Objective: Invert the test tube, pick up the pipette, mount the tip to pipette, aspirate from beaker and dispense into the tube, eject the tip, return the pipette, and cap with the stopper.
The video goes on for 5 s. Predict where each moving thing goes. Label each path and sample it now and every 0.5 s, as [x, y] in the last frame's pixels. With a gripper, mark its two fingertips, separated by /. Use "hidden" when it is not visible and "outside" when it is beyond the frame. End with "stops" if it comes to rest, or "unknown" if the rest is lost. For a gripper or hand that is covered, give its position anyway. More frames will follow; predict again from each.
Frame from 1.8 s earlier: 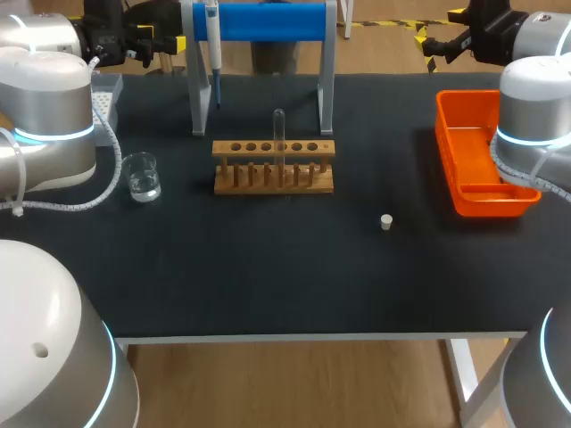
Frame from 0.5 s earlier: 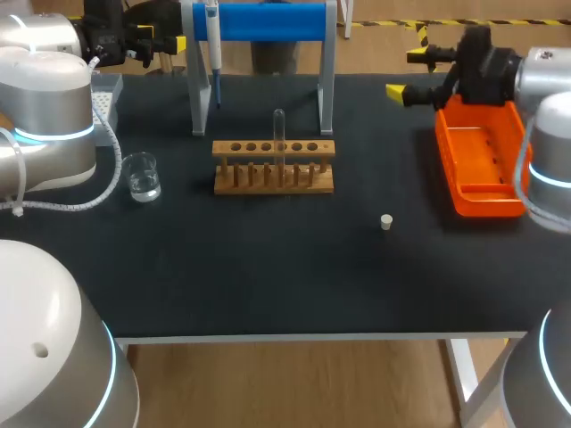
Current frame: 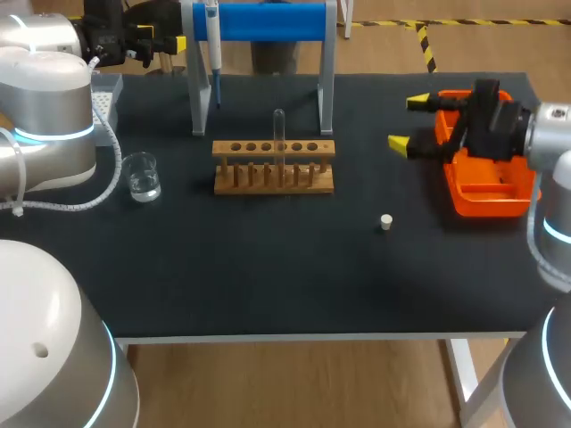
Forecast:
robot's left gripper: [154, 31]/[183, 40] [154, 31]/[183, 40] [156, 34]/[185, 44] [188, 92]/[218, 112] [204, 138]/[234, 165] [201, 147]/[232, 173] stops
robot's right gripper: [387, 139]/[402, 106] [379, 164]/[394, 128] [380, 164]/[395, 128] [380, 164]/[395, 127] [380, 164]/[395, 127] [380, 164]/[396, 127] [375, 160]/[389, 122] [352, 146]/[355, 110] [323, 139]/[320, 106] [303, 138]/[297, 108] [289, 137]/[283, 107]

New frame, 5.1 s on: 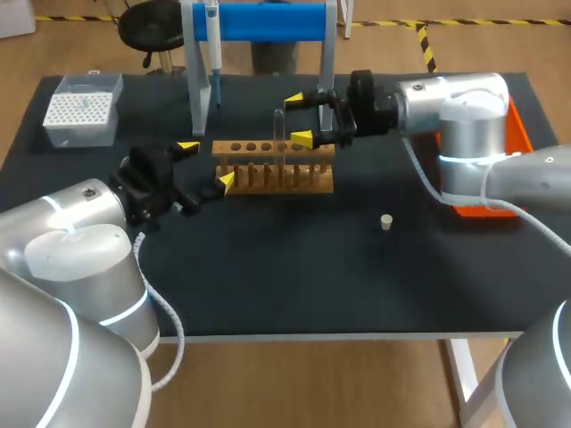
clear glass test tube: [280, 147] [280, 147] [280, 147] [280, 147] [280, 147] [280, 144] [280, 141] [280, 137] [282, 130] [282, 122] [288, 113]
robot's right gripper: [288, 137]/[281, 107] [281, 144]/[274, 114] [273, 147]/[268, 117] [268, 145]/[263, 117] [265, 137]/[263, 124] [264, 133]/[263, 126] [265, 130]/[264, 123] [265, 124]/[263, 118] [266, 116]/[265, 109] [267, 107]/[266, 100] [270, 95]/[268, 87]

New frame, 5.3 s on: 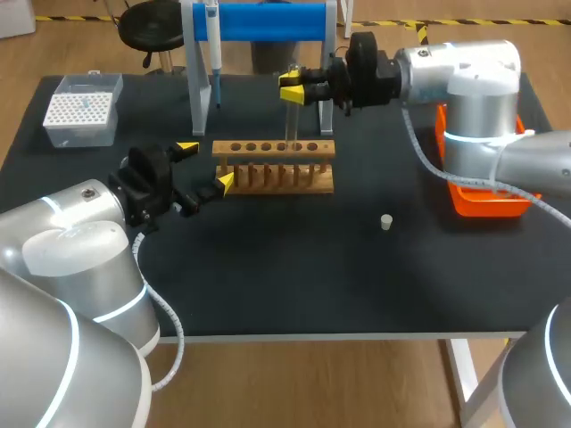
clear glass test tube: [292, 108] [305, 115] [312, 119] [315, 126] [315, 135] [317, 139] stops
robot's right gripper: [278, 92]/[277, 84] [295, 97]/[293, 90] [295, 98]/[294, 90] [298, 97]/[298, 94] [295, 99]/[294, 102] [294, 108]/[293, 115] [295, 110]/[294, 118] stops

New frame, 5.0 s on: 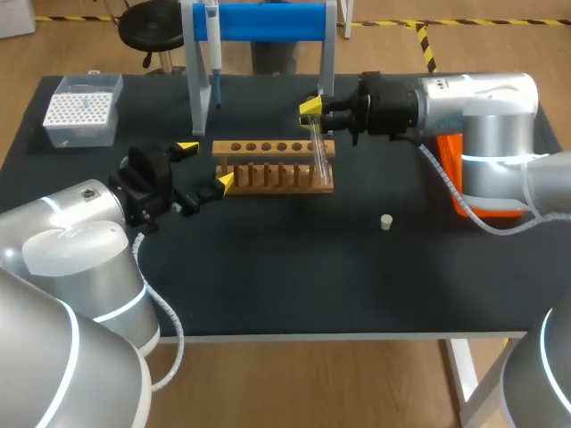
robot's left gripper: [200, 147]/[231, 174] [210, 135]/[238, 173] [210, 139]/[229, 185] [228, 145]/[239, 188] [260, 149]/[258, 186] [286, 151]/[285, 185] [312, 150]/[310, 186] [334, 148]/[329, 178] [336, 153]/[334, 172] [334, 159]/[333, 167] [334, 159]/[333, 167]

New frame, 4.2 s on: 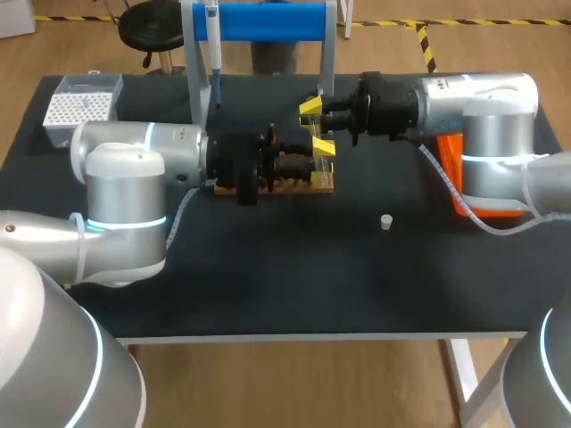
clear glass test tube: [319, 141] [318, 141] [318, 141] [318, 141] [318, 141] [318, 141] [318, 141] [317, 140] [315, 137] [313, 134] [308, 128]
robot's left gripper: [336, 155]/[334, 169] [334, 159]/[333, 167] [334, 159]/[333, 167] [334, 159]/[333, 167] [334, 159]/[333, 167] [334, 159]/[333, 167] [334, 159]/[333, 167] [334, 159]/[333, 167] [334, 159]/[333, 167] [332, 138]/[331, 149] [324, 118]/[325, 130]
robot's right gripper: [297, 111]/[297, 120] [297, 109]/[297, 122] [297, 96]/[296, 133] [319, 106]/[319, 131] [345, 122]/[344, 125] [339, 146]/[344, 128] [331, 165]/[343, 139] [320, 176]/[335, 148] [312, 175]/[328, 146] stops

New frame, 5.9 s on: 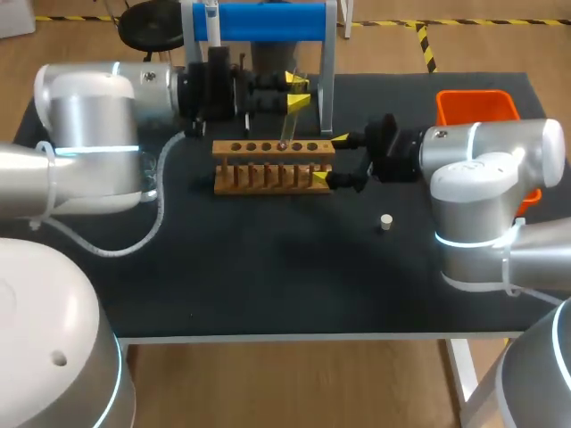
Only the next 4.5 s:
clear glass test tube: [292, 111] [289, 104] [287, 100] [287, 100] [287, 100] [287, 100] [287, 100] [287, 101] stops
robot's left gripper: [309, 85]/[310, 94] [303, 79]/[304, 87] [300, 75]/[301, 83] [300, 76]/[301, 83] [300, 75]/[301, 83] [300, 75]/[301, 83] stops

